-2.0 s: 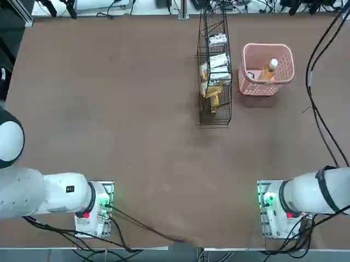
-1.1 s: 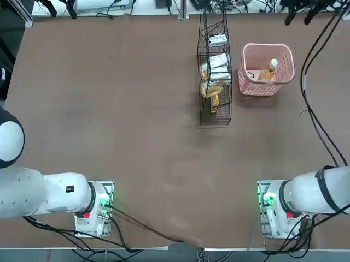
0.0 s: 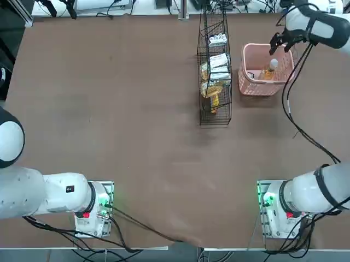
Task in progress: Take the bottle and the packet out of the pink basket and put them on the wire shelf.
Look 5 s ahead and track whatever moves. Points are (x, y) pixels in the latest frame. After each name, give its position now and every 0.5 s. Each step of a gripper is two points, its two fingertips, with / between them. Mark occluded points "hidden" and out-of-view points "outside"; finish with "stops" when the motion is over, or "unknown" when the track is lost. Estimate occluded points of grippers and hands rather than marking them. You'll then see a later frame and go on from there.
bottle of amber liquid: (267, 73) (267, 73) (267, 73) (267, 73) (267, 73) (267, 73) (267, 73) (267, 73) (269, 68) (272, 53) (264, 37)
right gripper: (271, 54)/(286, 51) (268, 61)/(282, 58) (266, 65)/(280, 62) (266, 69)/(279, 66) (266, 69)/(279, 66) (265, 69)/(278, 67) (265, 70)/(278, 68) (266, 69)/(276, 68) (268, 63)/(278, 62) (272, 47)/(282, 45) (266, 28)/(275, 29)

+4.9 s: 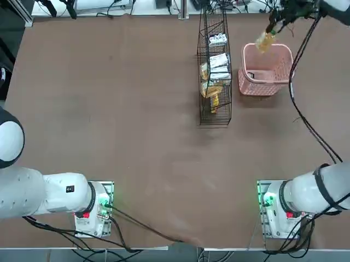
bottle of amber liquid: (266, 40) (256, 27) (244, 23) (233, 26) (220, 34) (214, 45) (214, 46) (214, 48) stops
right gripper: (267, 32)/(277, 32) (260, 19)/(269, 21) (249, 14)/(257, 18) (239, 19)/(245, 24) (227, 26)/(233, 32) (220, 34)/(226, 40) stops

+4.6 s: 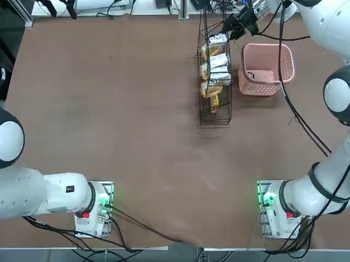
right gripper: (219, 35)/(226, 43) (219, 34)/(227, 41) (220, 32)/(228, 40) (227, 31)/(235, 38) (240, 30)/(249, 35) (256, 43)/(267, 44) (258, 56)/(271, 58) (252, 65)/(266, 68) (249, 73)/(262, 75) (250, 76)/(261, 79) (250, 77)/(260, 80)

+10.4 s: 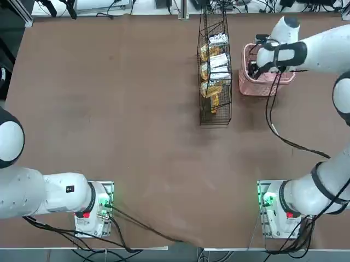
small white packet: (253, 74) (262, 63) (273, 38) (270, 12) (255, 12) (238, 8) (224, 6) (217, 7) (212, 11) (211, 14) (212, 16)
right gripper: (250, 74)/(255, 77) (257, 64)/(265, 67) (267, 40)/(277, 41) (260, 15)/(271, 12) (246, 17)/(256, 11) (235, 16)/(241, 9) (228, 16)/(229, 7) (221, 16)/(221, 7) (215, 20)/(214, 10) (215, 22)/(214, 12) (215, 25)/(214, 14)

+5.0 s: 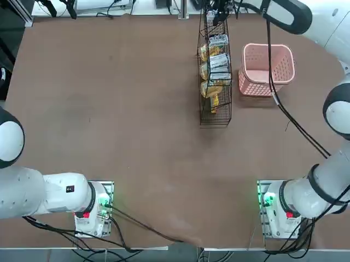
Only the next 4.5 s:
right gripper: (215, 25)/(214, 14) (216, 26)/(213, 11) (220, 20)/(218, 4) outside outside outside (306, 9)/(326, 9) (303, 12)/(324, 13) (299, 15)/(321, 17) (297, 18)/(319, 20)

